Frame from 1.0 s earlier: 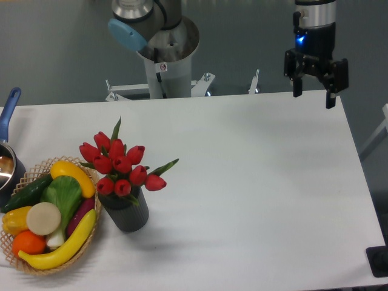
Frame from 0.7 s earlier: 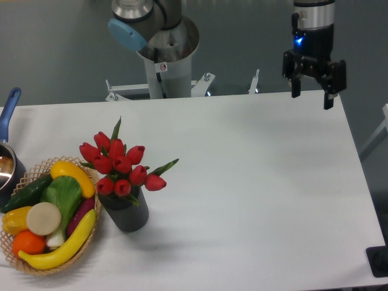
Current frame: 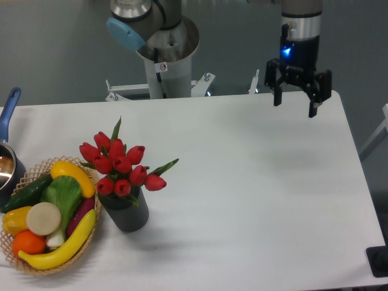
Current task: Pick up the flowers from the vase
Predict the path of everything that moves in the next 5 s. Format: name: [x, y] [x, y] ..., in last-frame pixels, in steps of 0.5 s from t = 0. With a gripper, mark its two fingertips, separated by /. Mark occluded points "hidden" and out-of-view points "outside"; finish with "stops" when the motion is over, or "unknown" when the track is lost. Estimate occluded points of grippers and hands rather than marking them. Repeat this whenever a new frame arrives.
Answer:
bouquet of red tulips: [123, 170] [123, 170] [123, 170] [123, 170] [123, 170] [123, 170] [123, 170] [123, 170] [120, 174] [115, 175] [114, 164]
gripper: [311, 115]/[278, 104] [284, 136]/[251, 124] [241, 163]/[209, 145] [196, 176]/[168, 152] [166, 179]/[141, 153] [153, 186]/[128, 158] [142, 193]/[119, 164] [135, 197]/[114, 167] [127, 194]/[116, 178] [125, 192]/[115, 178] [124, 185]/[113, 171]

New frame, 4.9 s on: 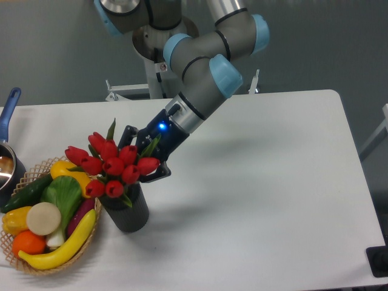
bouquet of red tulips: [113, 168] [114, 152] [115, 137] [116, 122] [140, 112] [193, 117] [256, 128] [276, 136] [287, 142] stops
gripper: [124, 187]/[114, 173] [125, 176]/[114, 162] [124, 162]/[111, 147] [119, 149]/[105, 134] [138, 141]/[122, 125] [191, 147]/[173, 133] [256, 156]/[236, 144] [285, 160]/[264, 150] [289, 167]/[269, 158] [290, 167]/[270, 158] unknown

